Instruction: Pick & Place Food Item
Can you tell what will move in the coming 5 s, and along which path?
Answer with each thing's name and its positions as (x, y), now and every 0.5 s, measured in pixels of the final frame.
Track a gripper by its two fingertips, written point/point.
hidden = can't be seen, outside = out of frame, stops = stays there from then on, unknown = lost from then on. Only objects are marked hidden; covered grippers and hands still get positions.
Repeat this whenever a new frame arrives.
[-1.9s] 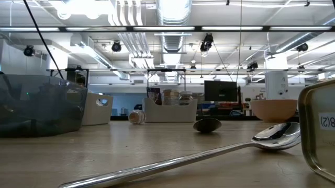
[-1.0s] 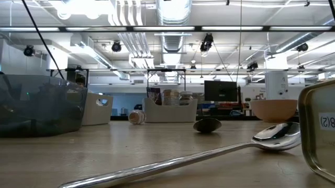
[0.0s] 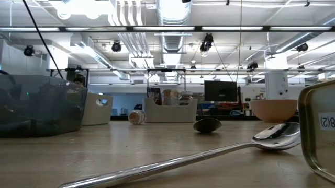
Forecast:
wooden-handled metal spoon: hidden hidden hidden hidden hidden hidden hidden (129, 2) (116, 8) (72, 30) hidden
robot's left gripper: outside outside outside outside outside outside outside outside outside (92, 17)/(90, 16) (44, 70)/(43, 69)
robot's right gripper: outside outside outside outside outside outside outside outside outside outside (172, 14)/(180, 37)

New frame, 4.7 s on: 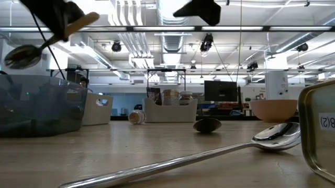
wooden-handled metal spoon: (50, 41) hidden hidden hidden hidden hidden (21, 108) stops
robot's left gripper: (67, 41)/(66, 40) (35, 84)/(33, 83) (16, 96)/(13, 95) (5, 122)/(1, 122) (16, 124)/outside (15, 124)/outside (21, 88)/(0, 84) (100, 48)/(95, 41) (118, 46)/(119, 42) (120, 45)/(121, 41) (121, 44)/(122, 41)
robot's right gripper: outside/(173, 14) (172, 23)/(180, 44) (175, 44)/(184, 58) (176, 48)/(185, 62) (176, 48)/(185, 62) (176, 48)/(185, 62) (176, 48)/(185, 62) (197, 66)/(194, 70) (200, 70)/(190, 68) (194, 67)/(191, 69) (206, 42)/(204, 62)

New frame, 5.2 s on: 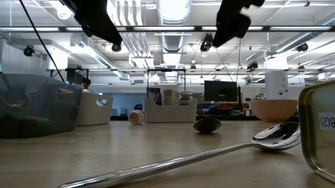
robot's right gripper: (219, 23)/(215, 47) outside/(268, 24) outside/(324, 23) outside outside outside outside outside outside outside outside

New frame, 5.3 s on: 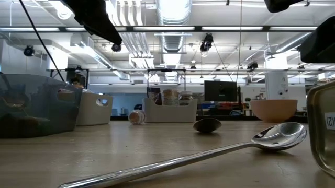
rectangular red and gold food tin: (332, 130) (330, 107) (313, 45) (270, 2) (211, 1) (193, 1) (185, 2) (179, 2) (175, 1) hidden hidden
robot's left gripper: (121, 43)/(121, 41) (121, 44)/(121, 41) (119, 41)/(120, 34) (122, 13)/outside outside outside (159, 1)/outside (167, 7)/outside outside outside outside
robot's right gripper: outside outside outside outside outside outside (173, 6)/(184, 4) outside outside outside outside

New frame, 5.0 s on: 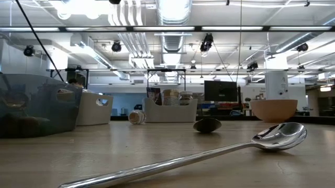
robot's left gripper: outside outside outside outside outside outside outside outside outside (127, 2)/outside (127, 9)/outside
robot's right gripper: outside outside outside outside outside outside outside outside outside outside (198, 13)/(201, 20)

